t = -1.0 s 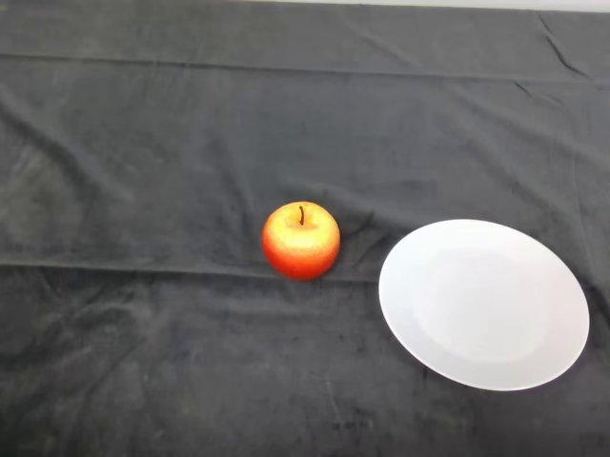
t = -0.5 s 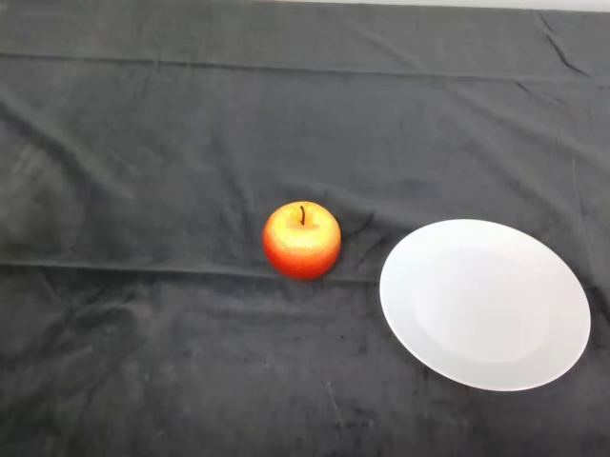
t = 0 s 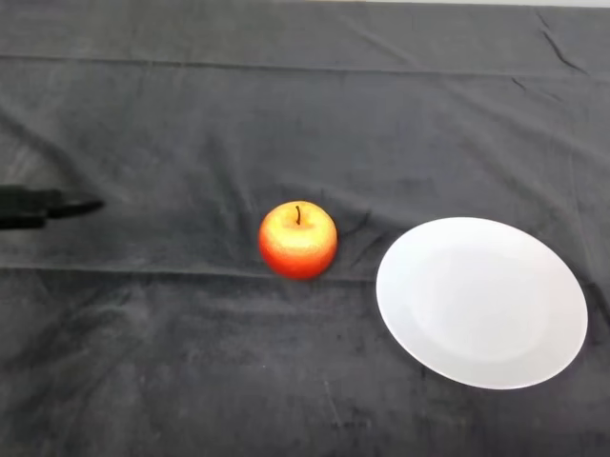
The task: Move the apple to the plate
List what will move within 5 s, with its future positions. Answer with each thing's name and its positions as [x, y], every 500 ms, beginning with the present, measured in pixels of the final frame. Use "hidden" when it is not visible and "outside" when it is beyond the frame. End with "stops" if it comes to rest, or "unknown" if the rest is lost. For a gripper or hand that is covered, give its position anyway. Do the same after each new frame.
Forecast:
red and yellow apple: [301, 240] [301, 240] [301, 240] [301, 240] [301, 240] [301, 240] [318, 247] [344, 222] [456, 214] [477, 299] [481, 308]
robot's left hand: [15, 126] [136, 176] [216, 205] [257, 249] [278, 246] [287, 254] [327, 261] [357, 242] [459, 243] [475, 326] [483, 321]

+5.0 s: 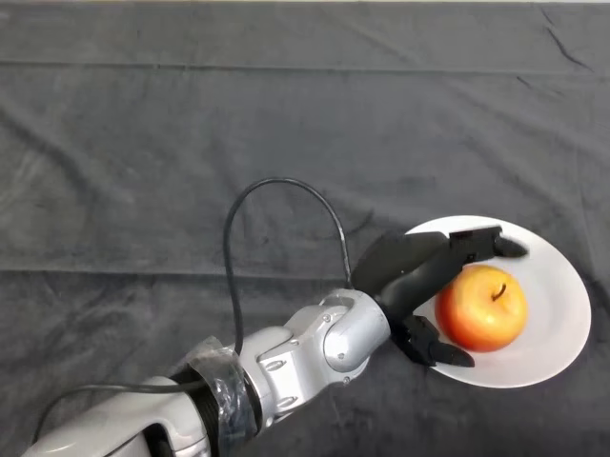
red and yellow apple: [481, 308] [465, 299] stops
robot's left hand: [483, 321] [472, 286] [392, 204] [302, 123] [143, 78] outside outside outside outside outside outside

